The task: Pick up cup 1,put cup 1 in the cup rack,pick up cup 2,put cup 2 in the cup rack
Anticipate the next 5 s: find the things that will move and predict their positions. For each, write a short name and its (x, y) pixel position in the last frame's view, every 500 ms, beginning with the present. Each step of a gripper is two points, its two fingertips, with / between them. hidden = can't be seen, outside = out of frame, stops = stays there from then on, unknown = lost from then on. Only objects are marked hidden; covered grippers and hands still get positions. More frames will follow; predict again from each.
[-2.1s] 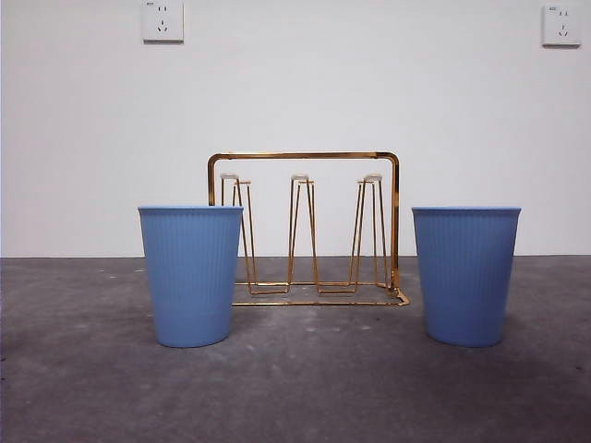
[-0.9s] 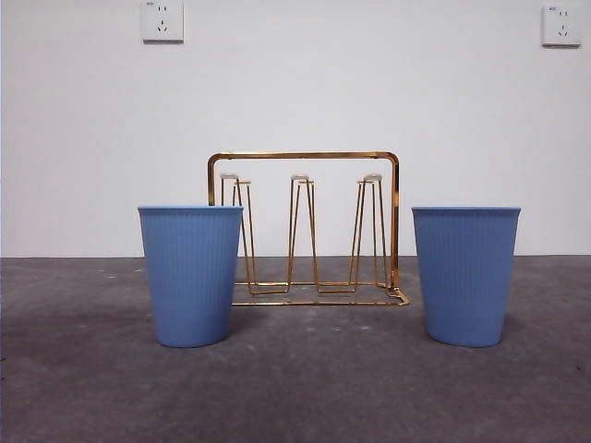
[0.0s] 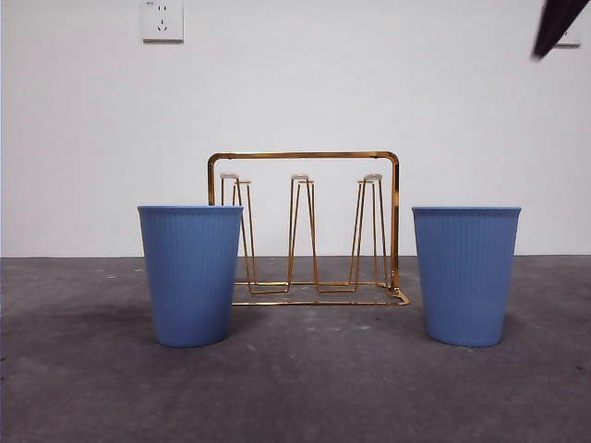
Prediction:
blue ribbed cup: (465, 272) (465, 272) (466, 259) (467, 237) hidden hidden hidden hidden hidden hidden hidden
right gripper: (536, 58)/(589, 74) (457, 209)/(536, 220) (496, 230)/(517, 235) (508, 203)/(517, 204) outside outside outside outside outside outside outside

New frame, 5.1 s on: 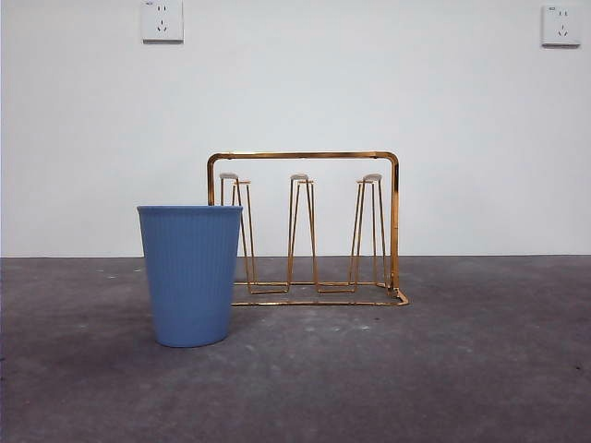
blue ribbed cup: hidden hidden (369, 21) (374, 73) (382, 115) (375, 124) (367, 138) (378, 199) (379, 225) (384, 227) (387, 224)
left gripper: outside outside outside (350, 61)/(404, 41) (361, 105)/(413, 93) (355, 112)/(406, 103) (348, 124)/(397, 119) (358, 184)/(407, 182) (357, 211)/(407, 209) (358, 221)/(415, 215) (361, 266)/(431, 257)

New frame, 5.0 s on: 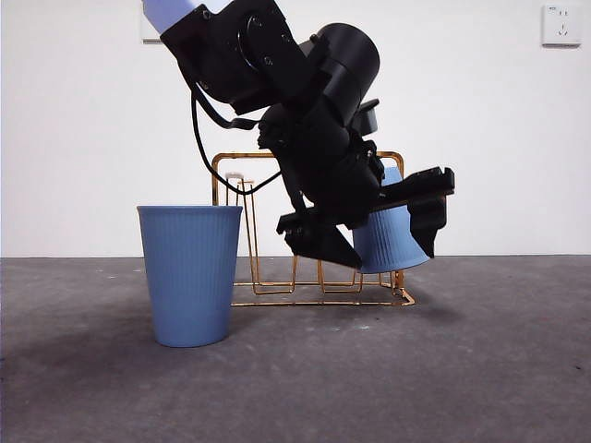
blue ribbed cup: (387, 224) (377, 223) stops
blue ribbed cup: (191, 272) (191, 272) (191, 272) (191, 272) (191, 272) (184, 258) hidden hidden hidden hidden hidden
left gripper: (361, 268)/(432, 258) (350, 195)/(430, 167) (357, 60)/(443, 0) outside outside outside outside outside outside outside outside
right gripper: outside outside outside (270, 60)/(329, 109) (192, 215)/(267, 242) (220, 242)/(238, 248) outside outside outside outside outside

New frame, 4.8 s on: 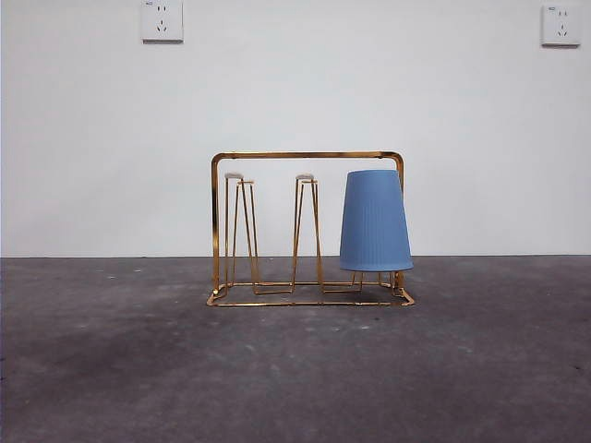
blue ribbed cup: hidden hidden hidden hidden hidden hidden (229, 15) (226, 70) (223, 105) (230, 131) (239, 175)
left gripper: outside outside outside outside outside outside outside (204, 50)/(258, 42) (202, 89)/(253, 84) (212, 113)/(259, 109) (220, 157)/(266, 155)

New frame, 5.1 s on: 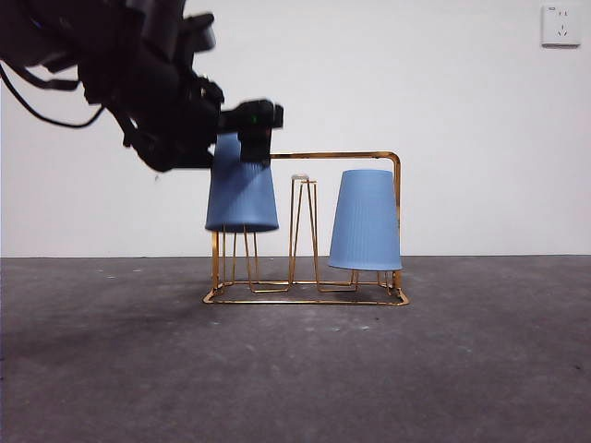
blue ribbed cup: (241, 185) (238, 215) (235, 221) stops
left gripper: (222, 167)/(267, 166) (218, 198)/(264, 197) (214, 204)/(262, 204) (205, 217)/(262, 214) (182, 265)/(259, 261) (171, 217)/(250, 187) (152, 133)/(228, 64) outside outside outside outside

